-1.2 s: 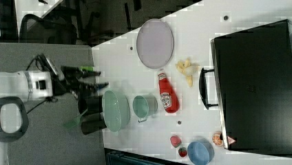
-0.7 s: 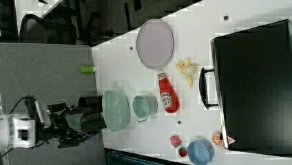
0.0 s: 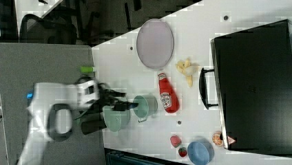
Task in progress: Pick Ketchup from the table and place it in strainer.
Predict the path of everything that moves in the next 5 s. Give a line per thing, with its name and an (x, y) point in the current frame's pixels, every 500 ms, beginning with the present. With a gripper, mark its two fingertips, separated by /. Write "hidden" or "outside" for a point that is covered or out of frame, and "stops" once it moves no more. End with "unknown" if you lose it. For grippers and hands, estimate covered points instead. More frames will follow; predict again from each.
red ketchup bottle: (168, 93) (168, 93) (168, 93) (168, 96) (167, 98) (148, 97) (105, 91) (97, 96) (101, 105) (106, 112) (112, 113)
black two-finger gripper: (126, 94)/(138, 105) (158, 101)/(163, 102) (161, 89)/(166, 89) (165, 95)/(173, 95) (168, 99)/(177, 100) (150, 98)/(159, 99) (106, 93)/(117, 92) (99, 99)/(108, 98) (102, 107)/(111, 107) (104, 114)/(112, 114) (99, 111)/(107, 111)

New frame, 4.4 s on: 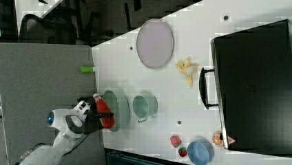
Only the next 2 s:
red ketchup bottle: (104, 112) (111, 113) (116, 113) stops
black two-finger gripper: (105, 114)/(114, 114) (100, 112)/(108, 112) (96, 108)/(104, 109) (105, 97)/(114, 106) (113, 86)/(125, 103)

